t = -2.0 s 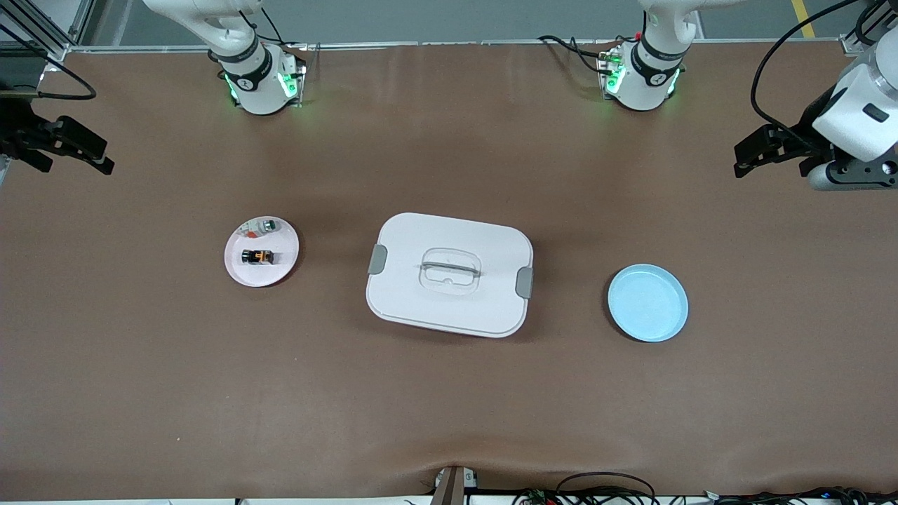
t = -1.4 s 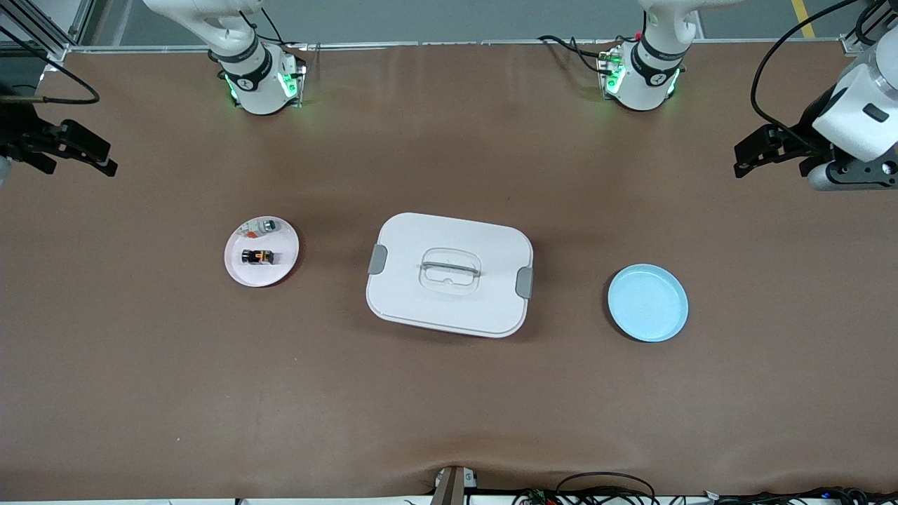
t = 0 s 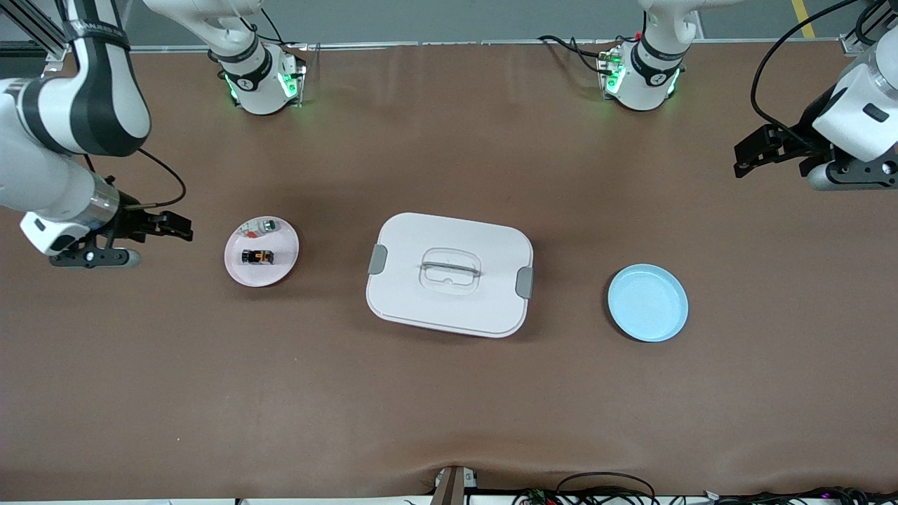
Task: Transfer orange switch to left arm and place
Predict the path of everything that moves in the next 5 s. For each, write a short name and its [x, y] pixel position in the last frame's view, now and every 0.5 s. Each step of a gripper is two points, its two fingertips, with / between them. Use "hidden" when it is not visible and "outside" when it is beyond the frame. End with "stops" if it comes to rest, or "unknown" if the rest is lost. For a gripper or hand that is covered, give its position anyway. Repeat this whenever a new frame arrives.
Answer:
orange and black switch: [257, 257] [257, 257] [257, 257] [257, 257] [257, 257] [257, 257] [257, 257] [257, 257] [258, 256] [263, 255] [278, 254]
robot's right gripper: [145, 238]/[189, 237] [179, 251]/[220, 249] [212, 254]/[250, 252] [225, 255]/[262, 252] [231, 258]/[267, 255] [236, 258]/[271, 255] [238, 258]/[273, 256] [240, 259]/[274, 257] [245, 259]/[272, 257] [244, 253]/[271, 255] [257, 244]/[281, 256]

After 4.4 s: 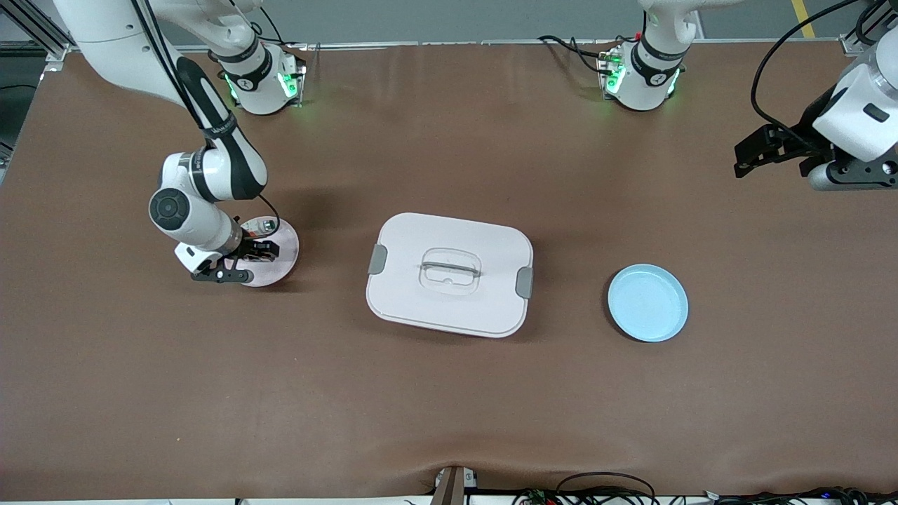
orange and black switch: [260, 255] [271, 254] [295, 255] [351, 256] [404, 266] [449, 272] [467, 270] [469, 276] [471, 277] stops
robot's left gripper: [739, 172]/[799, 171] [739, 173]/[799, 171] [741, 173]/[800, 171] [738, 177]/[796, 176] [729, 186]/[785, 185] [662, 203]/[709, 211] [593, 224]/[637, 232] [527, 234]/[572, 243] [487, 252]/[527, 259] [473, 263]/[510, 269] [464, 267]/[496, 272]
robot's right gripper: [244, 256]/[270, 256] [253, 245]/[278, 254] [281, 240]/[302, 259] [343, 235]/[357, 263] [400, 243]/[409, 276] [451, 247]/[454, 282] [468, 245]/[469, 282] [472, 249]/[470, 287] [474, 251]/[471, 289] stops

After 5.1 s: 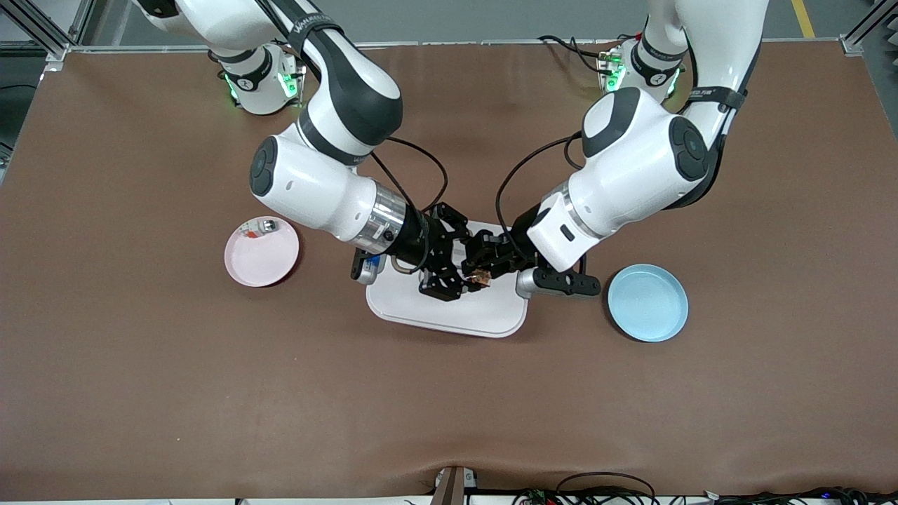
orange and black switch: [477, 278] [479, 279] [480, 279] [482, 281] [492, 285] [526, 289] [590, 294] [639, 295] [652, 295] stops
robot's left gripper: [465, 267]/[492, 272] [466, 268]/[488, 272] [467, 269]/[486, 272] [469, 271]/[489, 274] [472, 275]/[491, 278] [508, 278]/[528, 284] [587, 282]/[605, 294] [640, 283]/[655, 299] [649, 281]/[658, 299] [654, 286]/[660, 305] [652, 289]/[655, 307]
robot's right gripper: [481, 250]/[478, 288] [482, 250]/[479, 289] [483, 251]/[479, 289] [486, 251]/[482, 291] [490, 241]/[485, 292] [467, 239]/[474, 287] [384, 233]/[409, 271] [280, 223]/[319, 242] [182, 236]/[226, 238] [123, 246]/[172, 237] [111, 244]/[160, 236]

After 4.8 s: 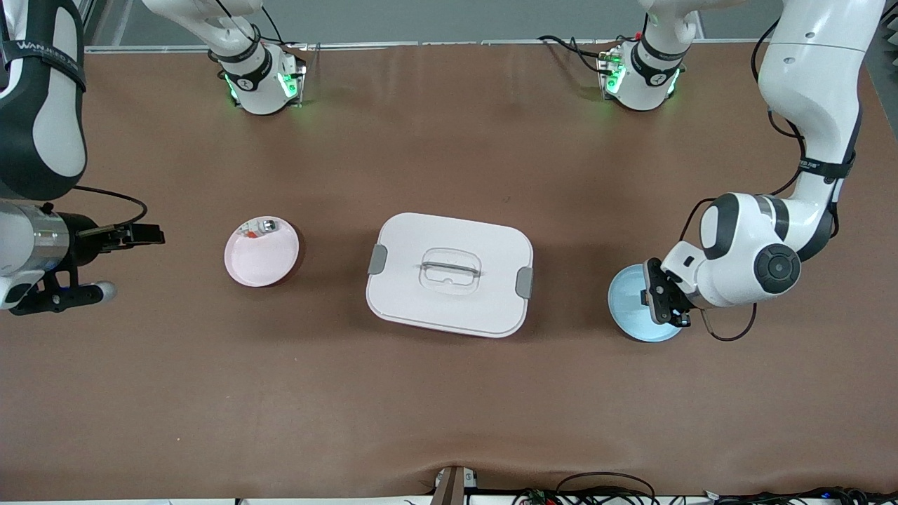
robot's left gripper: [653, 289]/[656, 306] [651, 289]/[653, 306] [647, 289]/[649, 306] [646, 290]/[647, 307] [646, 282]/[651, 317] [650, 268]/[671, 304] [679, 264]/[717, 293] [721, 252]/[772, 268] [761, 233]/[819, 246] [788, 244]/[846, 241] [784, 209]/[844, 208]
robot's right gripper: [111, 246]/[161, 237] [106, 242]/[156, 234] [93, 242]/[144, 236] [78, 240]/[129, 240] [60, 233]/[114, 233] [51, 231]/[106, 231] [34, 227]/[90, 228] [14, 216]/[73, 217] [21, 209]/[80, 206] [41, 195]/[100, 190] [40, 194]/[99, 189]

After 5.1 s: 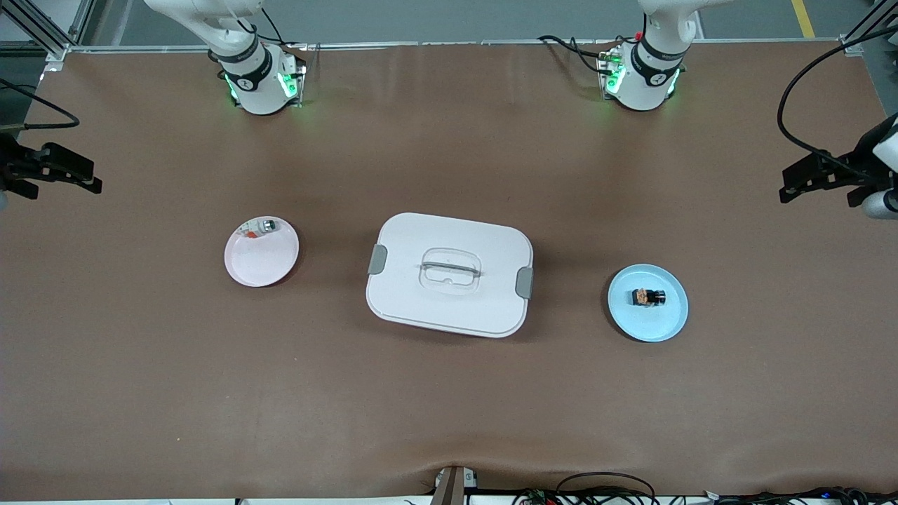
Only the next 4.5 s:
robot's left gripper: [784, 198]/[846, 202] [788, 194]/[854, 199] [782, 182]/[849, 189] [774, 157]/[841, 162] [769, 153]/[835, 155] [750, 152]/[810, 155] [751, 153]/[811, 155] [752, 155]/[811, 153] [758, 156]/[818, 153] [758, 156]/[819, 153]
robot's right gripper: [40, 193]/[99, 188] [46, 186]/[104, 181] [46, 178]/[103, 172] stops

